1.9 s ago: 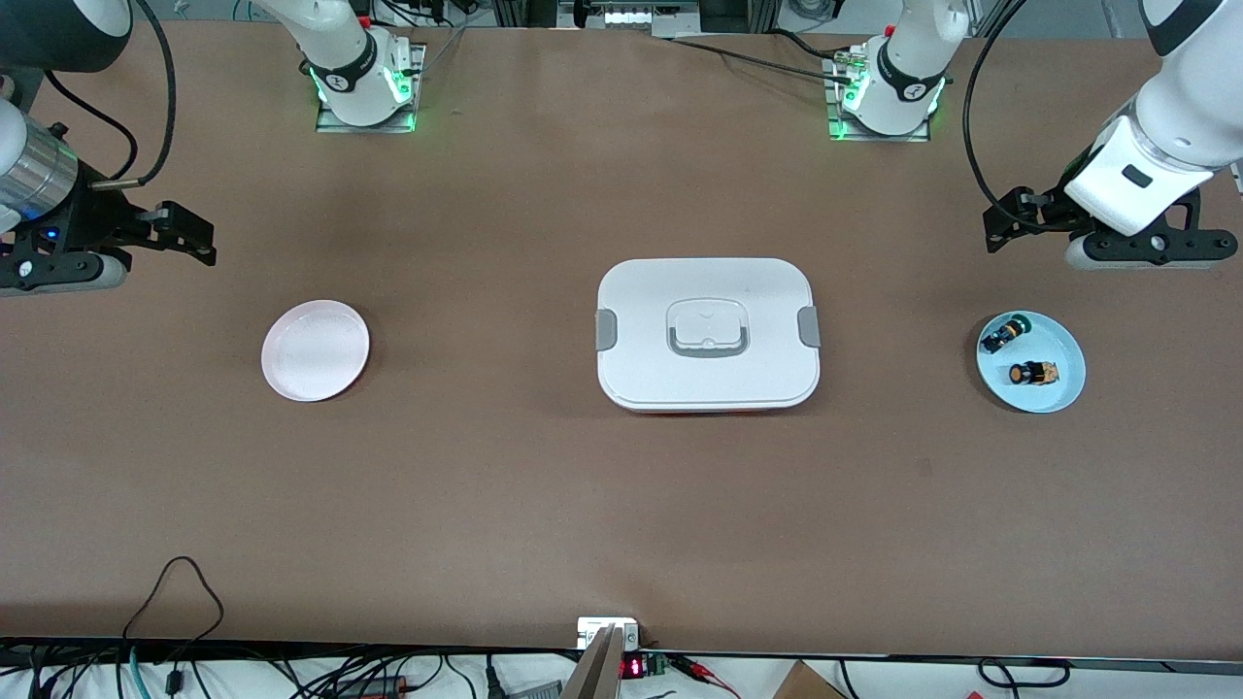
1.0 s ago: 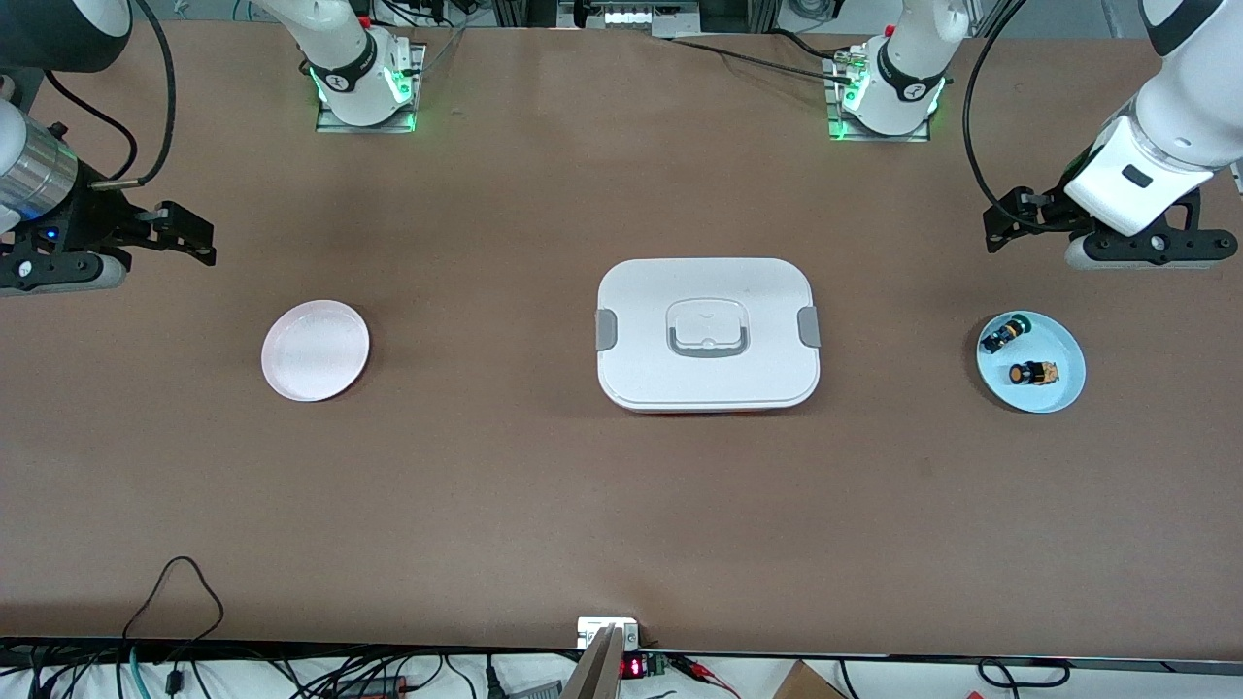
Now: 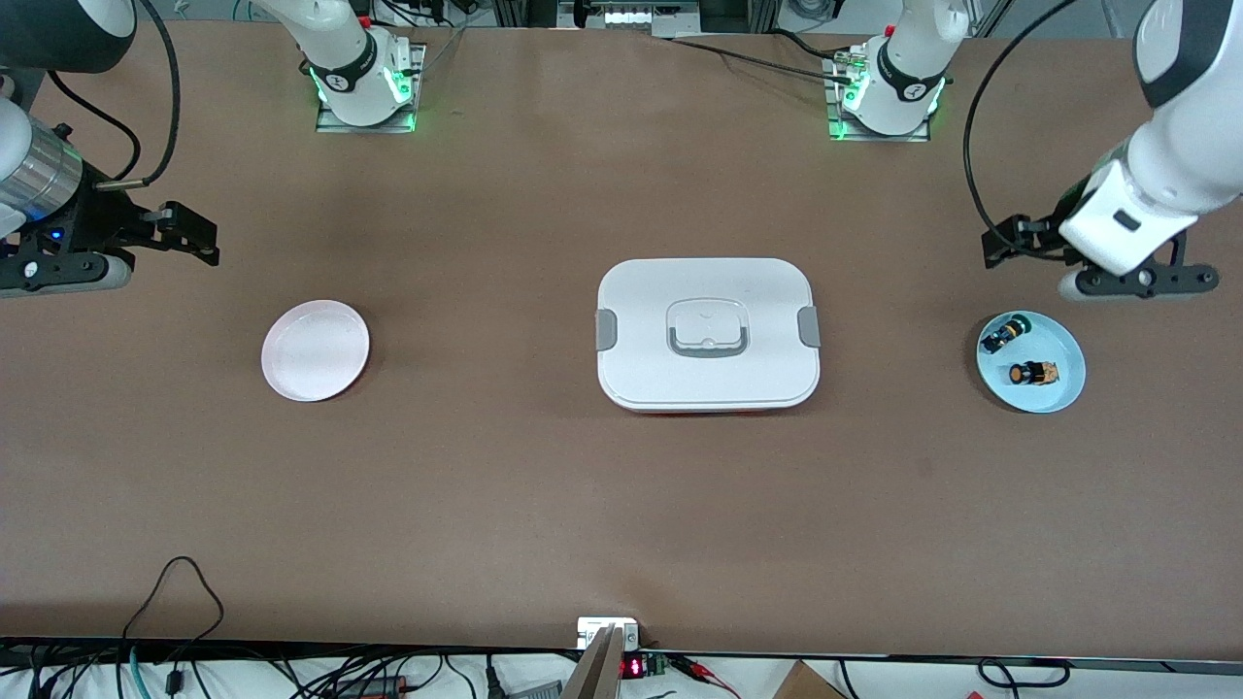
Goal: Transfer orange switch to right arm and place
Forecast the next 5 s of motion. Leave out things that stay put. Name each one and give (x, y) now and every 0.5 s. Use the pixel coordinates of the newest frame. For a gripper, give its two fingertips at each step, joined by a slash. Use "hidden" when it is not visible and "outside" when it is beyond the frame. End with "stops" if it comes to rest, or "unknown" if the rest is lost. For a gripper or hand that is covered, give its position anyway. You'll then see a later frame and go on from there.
orange and black switch: (1033, 373) (1033, 373) (1033, 373) (1033, 373) (1033, 373) (1033, 373) (1038, 366) (1043, 359) (1015, 345) (931, 330) (821, 315)
robot's left gripper: (989, 262)/(1062, 260) (1024, 311)/(1091, 302) (1031, 353)/(1091, 350) (1020, 366)/(1075, 365) (1015, 378)/(1067, 376) (1011, 377)/(1061, 374) (1013, 380)/(1051, 378) (1032, 377)/(1073, 377) (1010, 341)/(1054, 348) (937, 332)/(966, 351) (852, 280)/(856, 325)
robot's right gripper: (134, 265)/(212, 260) (134, 265)/(212, 260) (135, 265)/(213, 260) (135, 265)/(213, 260) (137, 266)/(215, 261) (150, 271)/(226, 265) (163, 276)/(238, 269) (184, 280)/(258, 270) (215, 284)/(288, 271) (282, 288)/(345, 273) (375, 272)/(422, 257)

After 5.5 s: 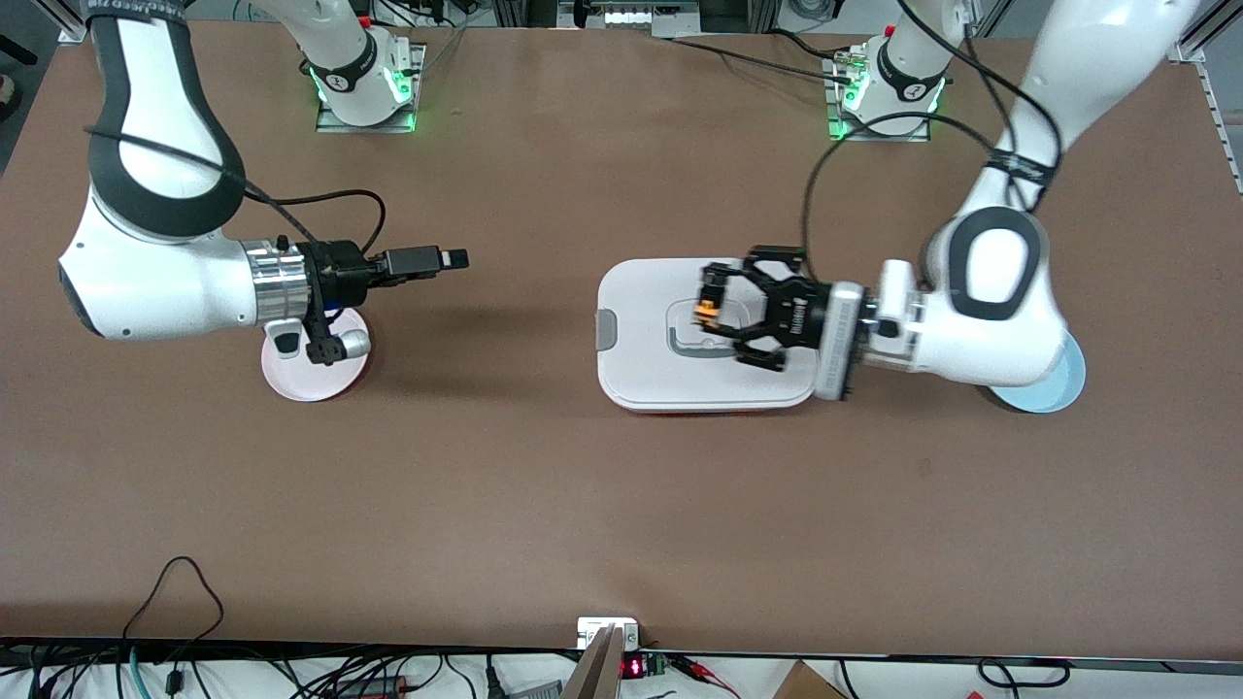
orange and black switch: (709, 299) (658, 290) (607, 281) (590, 279) (592, 282) (592, 284) (592, 284) (592, 284) (592, 284) (598, 282) (573, 284)
robot's left gripper: (707, 270)/(701, 323) (616, 241)/(610, 295) (588, 249)/(583, 303) (588, 250)/(583, 304) (590, 253)/(585, 307) (591, 253)/(586, 307) (590, 253)/(586, 307) (591, 253)/(586, 307) (591, 253)/(586, 307) (596, 243)/(589, 315) (603, 239)/(594, 312)
robot's right gripper: (434, 269)/(466, 260) (480, 270)/(490, 276) (501, 282)/(496, 300) (546, 276)/(542, 296) (582, 259)/(579, 281) (605, 251)/(603, 274) (606, 255)/(603, 278) (608, 263)/(605, 280) (608, 267)/(606, 279) (612, 264)/(610, 276) (595, 270)/(595, 280)

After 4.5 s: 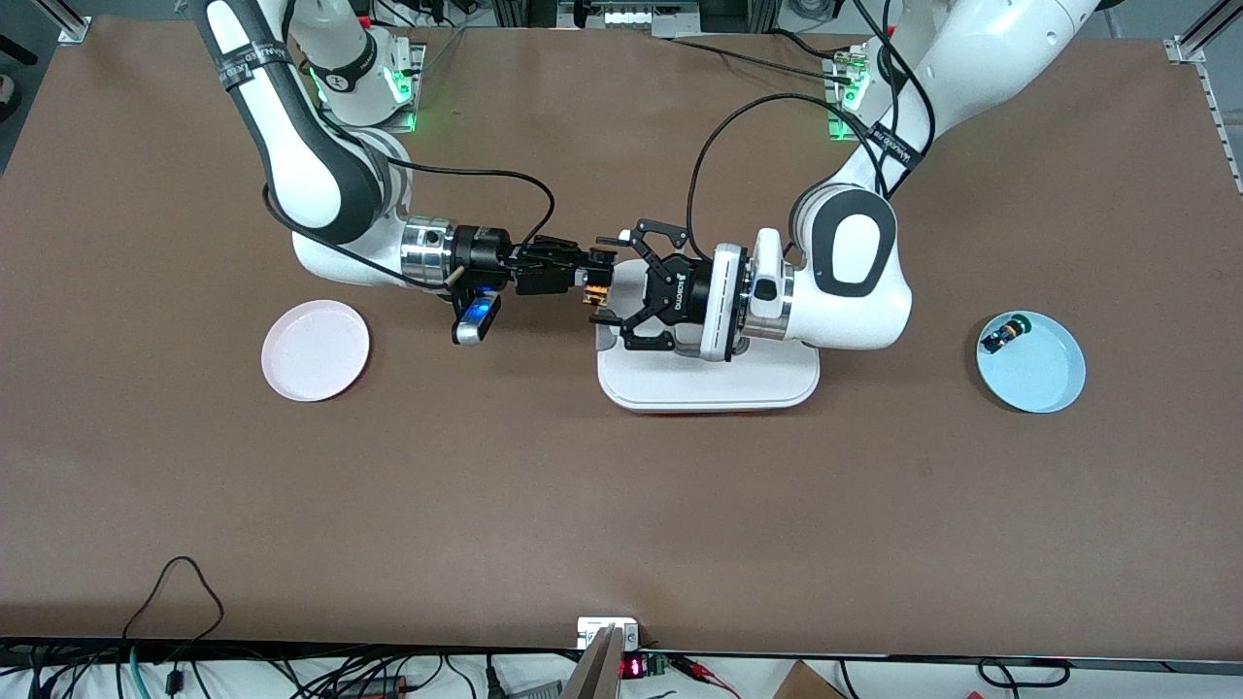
orange and black switch: (598, 282) (573, 284) (536, 284) (484, 285) (413, 293) (357, 319) (330, 333) (324, 339) (323, 349) stops
robot's left gripper: (596, 243)/(589, 315) (603, 239)/(594, 312) (614, 223)/(606, 297) (675, 217)/(674, 280) (770, 215)/(789, 264) (882, 242)/(938, 274) (1000, 253)/(1078, 259) (1022, 242)/(1098, 240) (1027, 240)/(1103, 237) (1019, 232)/(1096, 230) (1015, 229)/(1092, 227)
robot's right gripper: (612, 264)/(610, 276) (595, 270)/(595, 280) (546, 276)/(553, 281) (482, 280)/(497, 278) (403, 292)/(423, 279) (333, 331)/(349, 309) (312, 346)/(323, 323) (307, 354)/(316, 332) (311, 366)/(318, 344) (298, 378)/(313, 340) (285, 371)/(319, 327)

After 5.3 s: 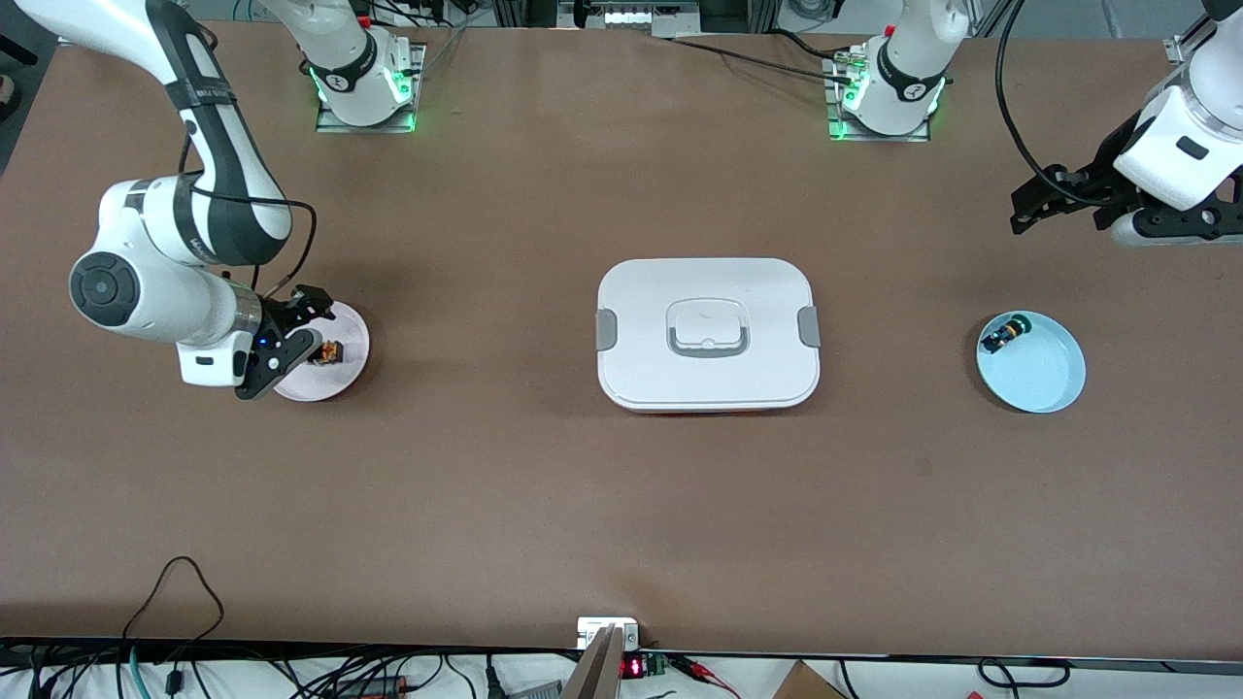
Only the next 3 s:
robot's right gripper: (284, 353)/(327, 317) (294, 298)/(348, 286) (253, 242)/(322, 233) (133, 299)/(209, 302) (134, 276)/(205, 284) (140, 259)/(209, 264) (126, 251)/(200, 250)

